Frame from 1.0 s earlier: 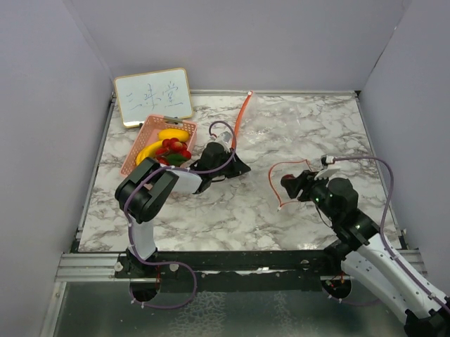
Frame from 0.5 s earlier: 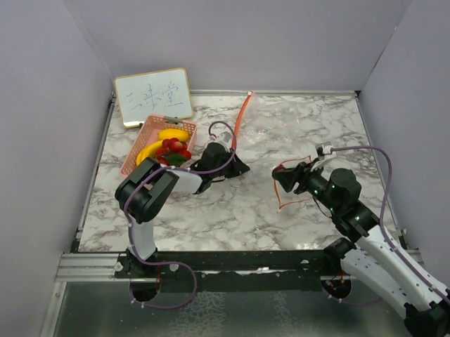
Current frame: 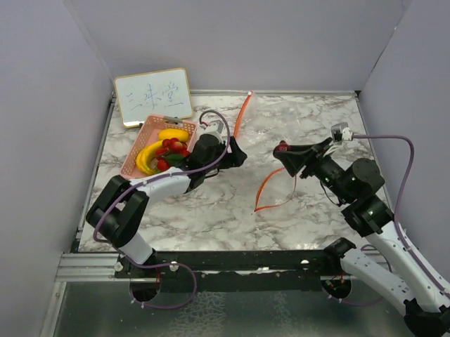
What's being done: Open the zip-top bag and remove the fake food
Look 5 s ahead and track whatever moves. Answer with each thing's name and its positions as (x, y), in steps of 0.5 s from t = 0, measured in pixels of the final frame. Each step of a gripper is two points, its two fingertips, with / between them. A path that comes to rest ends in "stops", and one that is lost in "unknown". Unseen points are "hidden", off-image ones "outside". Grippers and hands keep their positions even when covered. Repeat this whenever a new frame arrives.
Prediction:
clear zip-top bag with orange seal: (263, 179) (263, 185) (263, 185) (263, 185) (263, 185) (263, 185) (263, 185) (259, 180) (269, 161) (288, 159) (300, 157)
dark red fake fruit: (283, 149) (244, 140) (210, 135) (183, 132) (186, 136) (187, 138) (187, 138) (187, 138) (187, 138) hidden hidden
robot's left gripper: (229, 156)/(245, 155) (199, 151)/(214, 147) (184, 157)/(200, 152) (177, 158)/(193, 153) (176, 158)/(194, 153) (202, 158)/(220, 156) (216, 158)/(234, 157) (215, 157)/(233, 156) (212, 156)/(231, 156) stops
robot's right gripper: (277, 151)/(285, 146) (241, 140)/(248, 137) (185, 120)/(192, 116) (177, 131)/(184, 126) (180, 137)/(193, 127) (222, 147)/(241, 135) (248, 181)/(267, 168) (256, 178)/(257, 177) (281, 148)/(281, 148) (307, 145)/(319, 148) (311, 138)/(331, 142)

